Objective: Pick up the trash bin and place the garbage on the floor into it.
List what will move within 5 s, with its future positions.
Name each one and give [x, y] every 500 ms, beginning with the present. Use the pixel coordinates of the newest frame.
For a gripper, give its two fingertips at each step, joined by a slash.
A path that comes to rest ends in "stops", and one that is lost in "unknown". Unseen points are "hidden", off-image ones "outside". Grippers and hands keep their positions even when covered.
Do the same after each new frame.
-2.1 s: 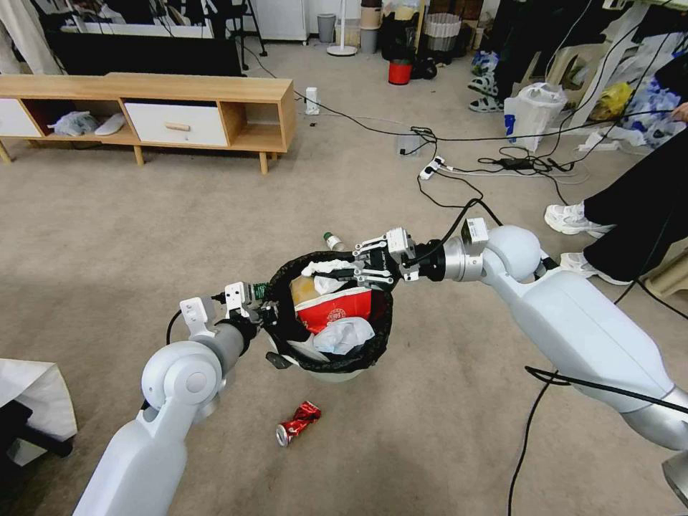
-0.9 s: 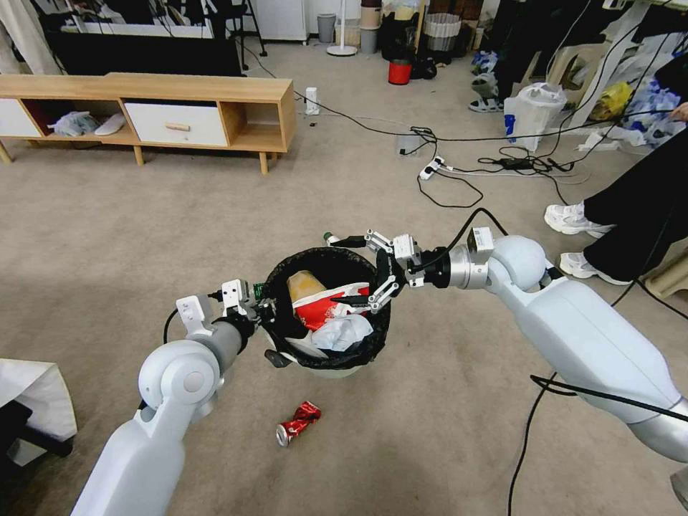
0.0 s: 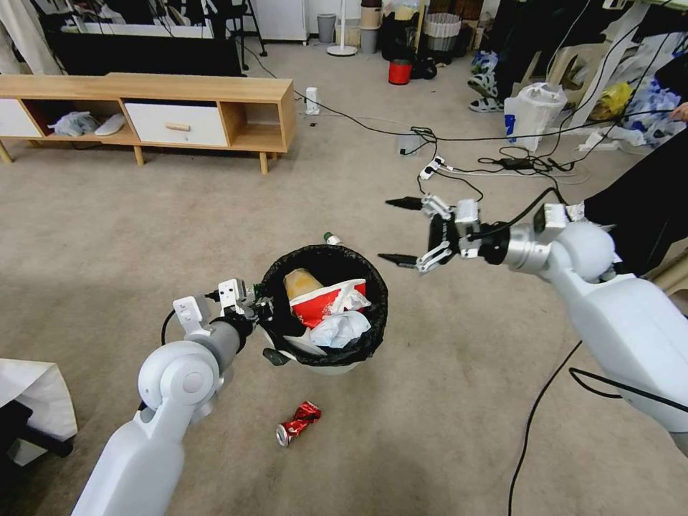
trash bin with black liner: [324, 309] [321, 304] [317, 299] [314, 297] stops
crumpled white tissue: [348, 298] [346, 294] [343, 291] [340, 289] stops
crushed red can: [298, 424] [300, 424] [301, 423] [302, 423] [302, 422] [303, 422] [306, 421] [308, 421] [311, 420] [315, 419] [319, 418]
robot's left gripper: [272, 295]/[274, 295] [268, 292]/[270, 292] [265, 289]/[266, 289] [261, 286]/[262, 285] stops
robot's right gripper: [397, 199]/[389, 251] [447, 177]/[420, 216] [481, 179]/[441, 201] [482, 191]/[442, 212] [479, 192]/[440, 213] [476, 191]/[437, 212] stops

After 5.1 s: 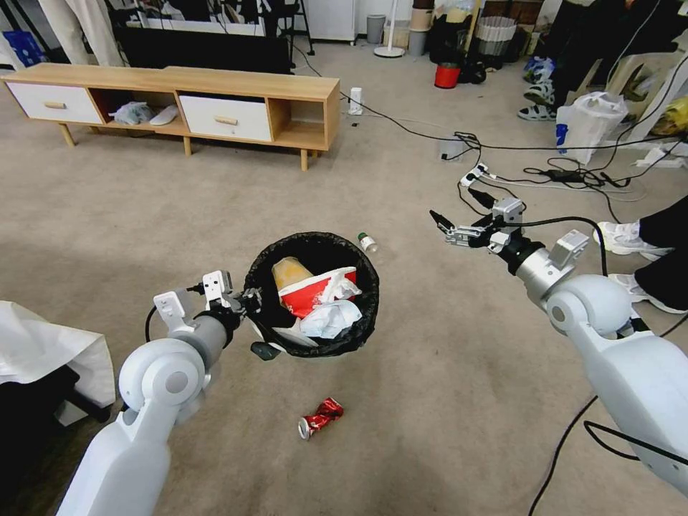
crushed red can: [320, 418] [325, 417] [330, 417] [335, 416] [338, 416] [338, 416] [338, 416] [339, 436] stops
robot's right gripper: [471, 190]/[433, 212] [471, 190]/[433, 211] [470, 190]/[432, 211] [471, 191]/[432, 211] [473, 194]/[434, 213] [478, 198]/[438, 217] [475, 198]/[435, 217] [475, 195]/[435, 215] [472, 193]/[432, 212] [462, 207]/[426, 229] [414, 309]/[419, 357]

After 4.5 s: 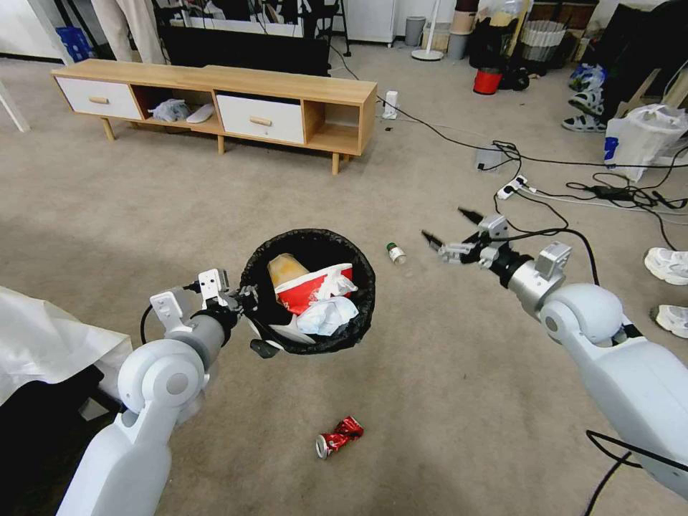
robot's right gripper: [462, 207]/[426, 229] [414, 309]/[419, 357] [397, 356]/[411, 406] [381, 363]/[390, 410] [365, 362]/[367, 405] [356, 372]/[359, 414] [345, 389]/[349, 431] [343, 407]/[348, 448] [340, 415]/[347, 457] stops

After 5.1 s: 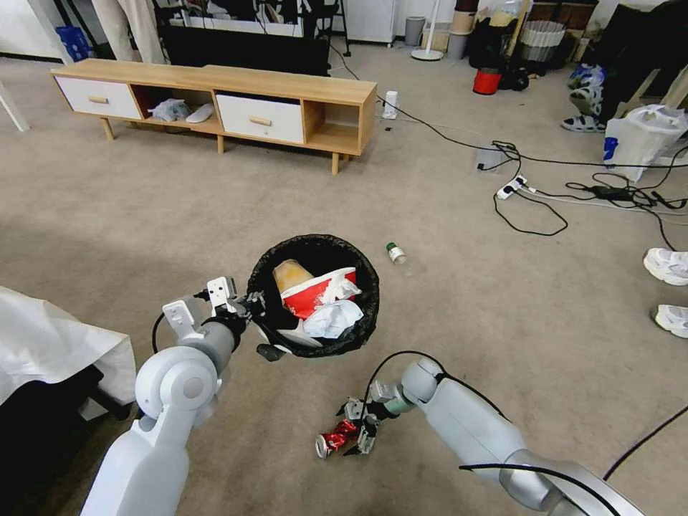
crushed red can: [339, 436] [336, 434] [338, 427] [358, 404] [403, 367] [447, 329] [463, 276] [447, 235] [395, 231] [345, 243] [319, 246]
robot's right gripper: [339, 414]/[346, 454] [339, 423]/[343, 442] [340, 419]/[343, 437] [361, 395]/[364, 413] [413, 370]/[415, 388] [453, 320]/[452, 339] [474, 264]/[470, 284] [459, 217]/[454, 242] [399, 216]/[397, 246] [346, 229]/[347, 260] [324, 232]/[326, 263]

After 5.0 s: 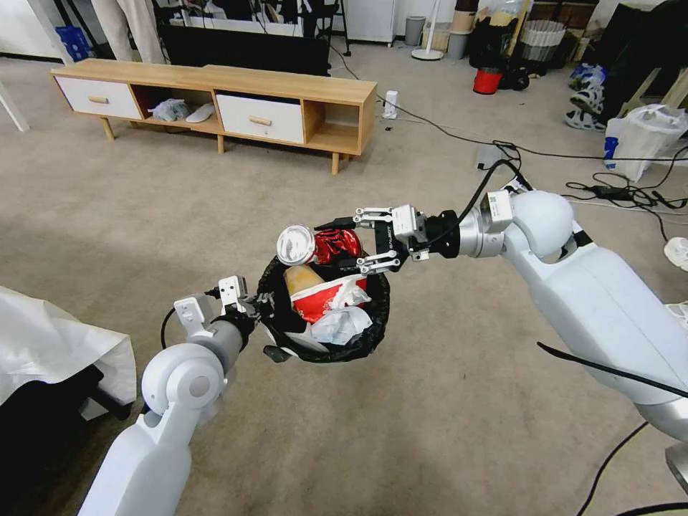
trash bin with black liner: [324, 301] [327, 301] [324, 300] [323, 300] [323, 299] [320, 297] [315, 294] stops
crushed red can: [319, 246] [312, 248] [313, 256] [314, 277] [315, 303] [312, 317] [307, 315] stops
robot's left gripper: [272, 290]/[273, 289] [275, 290]/[276, 290] [274, 289]/[275, 289] [273, 289]/[274, 288] [272, 288]/[273, 288] [268, 288]/[270, 287] [264, 285]/[265, 284] stops
robot's right gripper: [324, 232]/[326, 263] [316, 234]/[318, 264] [317, 237]/[319, 268] [329, 226]/[330, 286] [330, 224]/[331, 285] [355, 176]/[336, 231] [437, 171]/[394, 183] [448, 207]/[406, 214] [467, 234]/[425, 240] stops

